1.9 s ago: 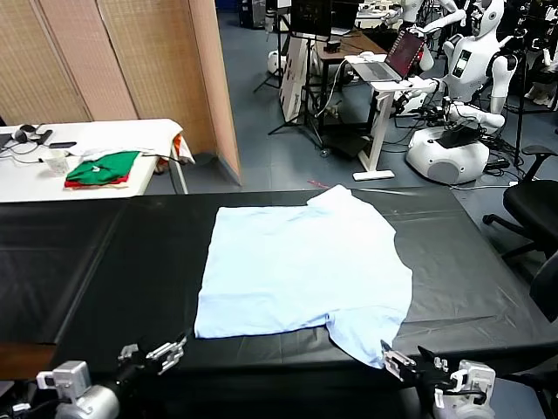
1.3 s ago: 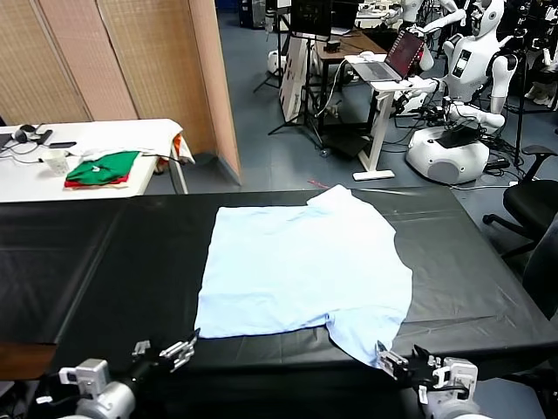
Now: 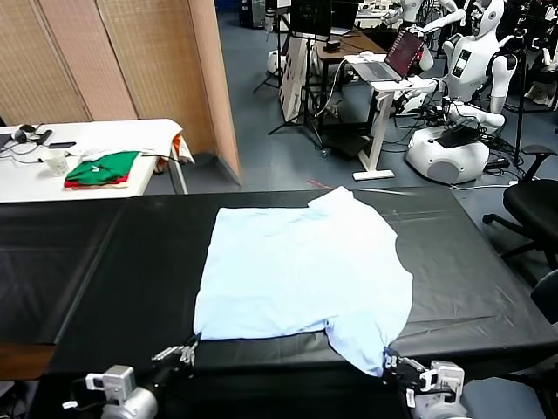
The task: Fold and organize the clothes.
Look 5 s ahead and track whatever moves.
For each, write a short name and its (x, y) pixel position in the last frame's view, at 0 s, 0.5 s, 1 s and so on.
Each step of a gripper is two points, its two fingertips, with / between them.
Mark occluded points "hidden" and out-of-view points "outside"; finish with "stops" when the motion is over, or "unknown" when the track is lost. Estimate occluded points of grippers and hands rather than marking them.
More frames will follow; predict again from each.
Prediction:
light blue T-shirt: (306, 275) (296, 284) (291, 273) (289, 264) (289, 263) (289, 263) (289, 263) (289, 263) (282, 270) (270, 282) (270, 282)
left gripper: (197, 336)/(201, 333) (173, 336)/(177, 332) (171, 305)/(175, 301) (179, 282)/(183, 279) (183, 277)/(188, 274) (175, 287)/(195, 284) (164, 299)/(203, 298) (177, 305)/(197, 299) (170, 309)/(174, 305) (153, 333)/(158, 328) (139, 308)/(168, 305)
right gripper: (384, 351)/(388, 348) (380, 351)/(385, 349) (377, 309)/(382, 306) (362, 277)/(366, 274) (358, 270)/(362, 267) (364, 285)/(380, 283) (371, 305)/(403, 303) (377, 311)/(396, 311) (386, 323)/(391, 320) (381, 333)/(386, 330) (366, 305)/(389, 300)

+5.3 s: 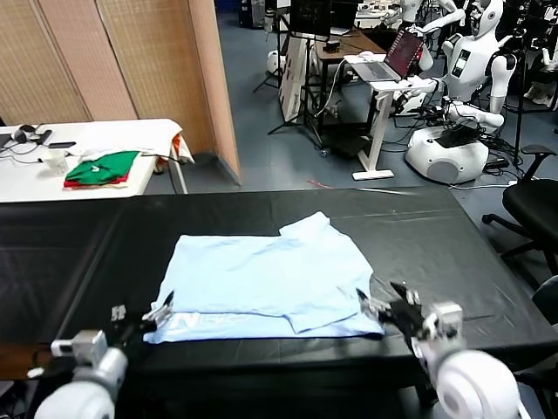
light blue T-shirt: (270, 283) (270, 283) (270, 283) (270, 283) (270, 282) (270, 280) (270, 284) (269, 291) (269, 298) stops
left gripper: (130, 293)/(173, 291) (153, 248)/(185, 242) (174, 242)/(197, 239) (184, 240)/(195, 237) (185, 240)/(190, 237) (180, 239)/(184, 235) (175, 250)/(179, 246) (170, 269)/(175, 265) (165, 288)/(170, 284) (155, 288)/(175, 287) (143, 284)/(183, 285)
right gripper: (357, 288)/(391, 282) (338, 233)/(368, 229) (331, 228)/(353, 224) (326, 230)/(337, 226) (329, 227)/(334, 224) (338, 221)/(341, 217) (343, 232)/(347, 228) (347, 255)/(351, 251) (351, 277)/(355, 274) (349, 279)/(365, 274) (346, 275)/(377, 268)

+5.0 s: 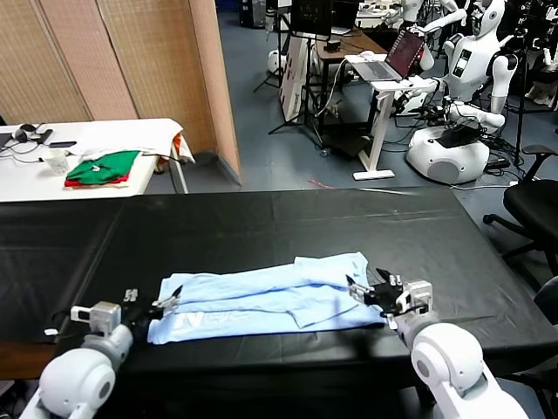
light blue T-shirt: (269, 299) (269, 299) (269, 299) (267, 297) (266, 293) (266, 293) (266, 293) (266, 293) (237, 293) (215, 293) (225, 293)
left gripper: (143, 284)/(183, 285) (152, 279)/(190, 278) (165, 281)/(186, 277) (167, 277)/(183, 271) (155, 271)/(180, 266) (136, 281)/(176, 277) (149, 291)/(179, 285) (166, 294)/(175, 288) (136, 291)/(140, 287) (126, 284)/(130, 280) (175, 278)/(179, 274)
right gripper: (346, 275)/(377, 268) (350, 258)/(380, 255) (355, 257)/(371, 255) (356, 258)/(368, 256) (355, 257)/(377, 256) (363, 257)/(394, 256) (362, 259)/(395, 257) (361, 258)/(394, 257) (364, 258)/(398, 258) (366, 263)/(400, 264) (370, 270)/(404, 271)

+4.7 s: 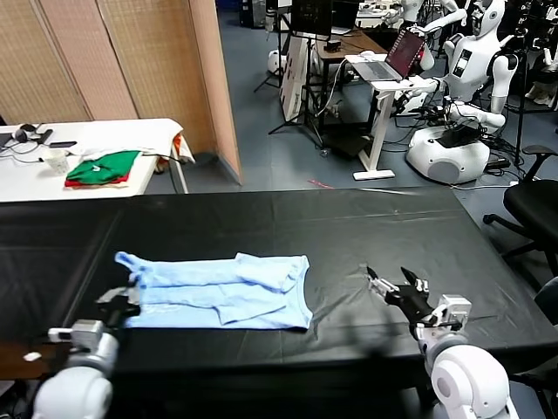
light blue T-shirt: (214, 293) (233, 292) (253, 292) (253, 292) (253, 292) (253, 292) (253, 292) (254, 292) (251, 292) (248, 292) (147, 286)
left gripper: (134, 280)/(139, 276) (202, 277)/(207, 273) (269, 273)/(275, 270) (275, 278)/(282, 274) (239, 275)/(259, 269) (192, 271)/(228, 261) (181, 275)/(217, 265) (186, 287)/(215, 274) (192, 284)/(210, 274) (198, 278)/(203, 272) (101, 267)/(106, 262)
right gripper: (367, 266)/(401, 267) (372, 272)/(406, 274) (377, 278)/(411, 281) (371, 284)/(406, 285) (339, 285)/(372, 280) (301, 285)/(332, 272) (295, 287)/(326, 274) (317, 276)/(349, 268) (326, 270)/(359, 264) (330, 265)/(364, 261) (333, 270)/(367, 267)

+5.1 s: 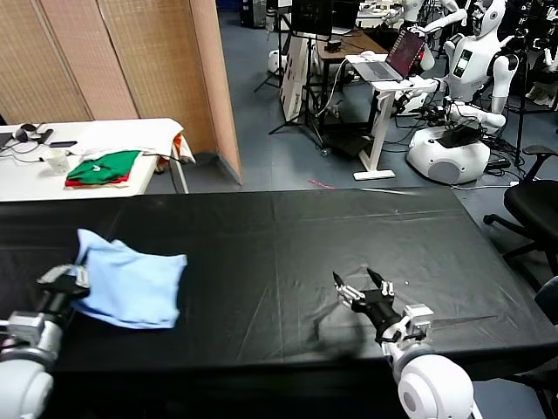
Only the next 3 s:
light blue T-shirt: (127, 285) (131, 275) (188, 292) (206, 298) (206, 298) (226, 295) (247, 293)
left gripper: (82, 264)/(87, 260) (153, 264)/(158, 260) (234, 272)/(241, 271) (191, 258)/(228, 260) (173, 256)/(210, 260) (158, 265)/(199, 266) (143, 275)/(189, 271)
right gripper: (333, 271)/(367, 268) (334, 277)/(368, 273) (321, 280)/(354, 277) (281, 294)/(310, 289) (245, 299)/(267, 293) (274, 296)/(300, 290) (304, 293)/(333, 286)

